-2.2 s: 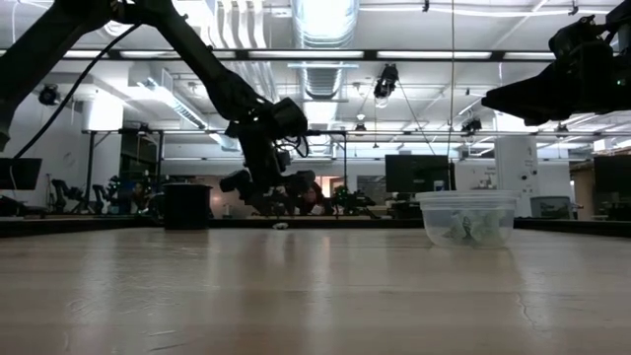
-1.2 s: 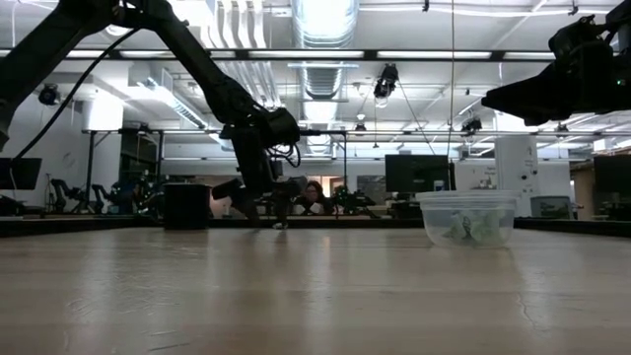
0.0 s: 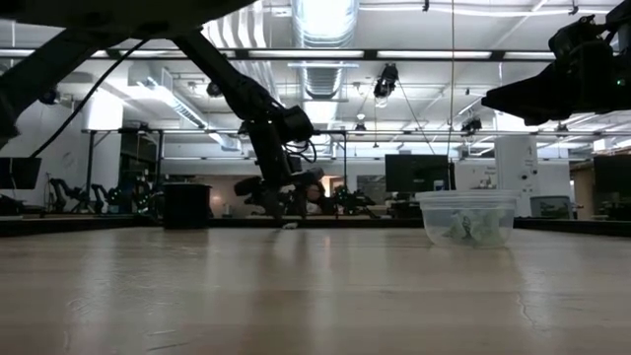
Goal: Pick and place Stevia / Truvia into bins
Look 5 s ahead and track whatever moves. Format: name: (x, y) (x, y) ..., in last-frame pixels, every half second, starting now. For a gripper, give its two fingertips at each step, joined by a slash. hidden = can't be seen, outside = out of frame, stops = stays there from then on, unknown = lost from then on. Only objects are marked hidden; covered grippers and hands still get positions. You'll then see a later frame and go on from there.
small white sweetener packet: (290, 226) (290, 226) (290, 226) (290, 225) (290, 225) (294, 212) (304, 204) (321, 187) (338, 158) (334, 163) (313, 130)
robot's left gripper: (281, 220)/(301, 217) (278, 221)/(298, 218) (281, 227)/(298, 223) (282, 228)/(290, 226) (285, 228)/(285, 228) (292, 215)/(292, 215) (298, 209)/(298, 209) (318, 188)/(318, 188) (334, 157)/(334, 157) (333, 172)/(333, 172) (323, 145)/(323, 145)

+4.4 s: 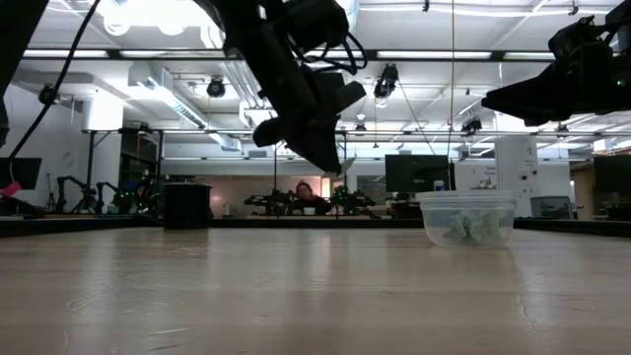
small white sweetener packet: (338, 170) (318, 137) (297, 104) (211, 87) (150, 79) hidden hidden hidden hidden hidden hidden
robot's left gripper: (335, 172)/(335, 172) (326, 150)/(326, 150) (306, 114)/(306, 114) (241, 83)/(241, 83) (111, 99)/(111, 99) outside outside outside outside outside outside

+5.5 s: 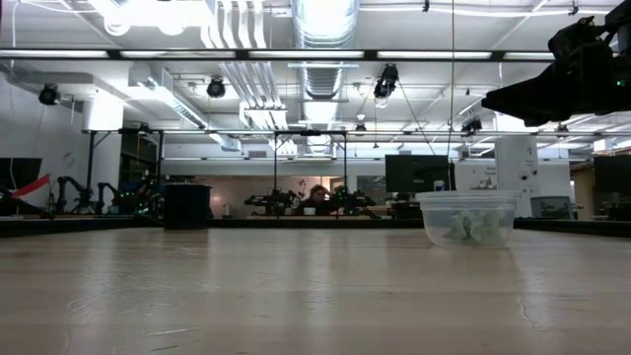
robot's left gripper: outside outside (99, 84)/(82, 52) (233, 11)/outside (239, 63)/(222, 37) (244, 95)/(236, 78) (195, 54)/(180, 34) (159, 20)/outside (148, 28)/(122, 5) (158, 65)/(138, 48) (163, 115)/(147, 107)

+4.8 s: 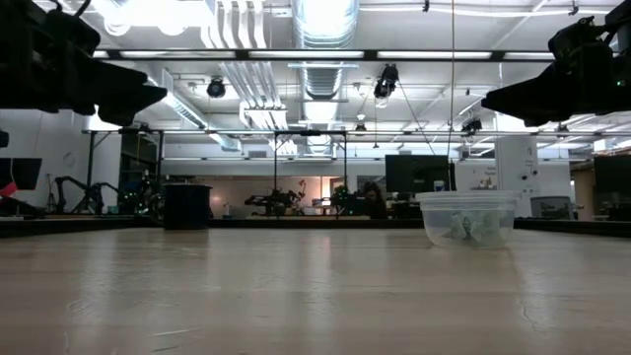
robot's left gripper: (161, 106)/(143, 96) (165, 124)/(148, 116) (166, 133)/(150, 126) stops

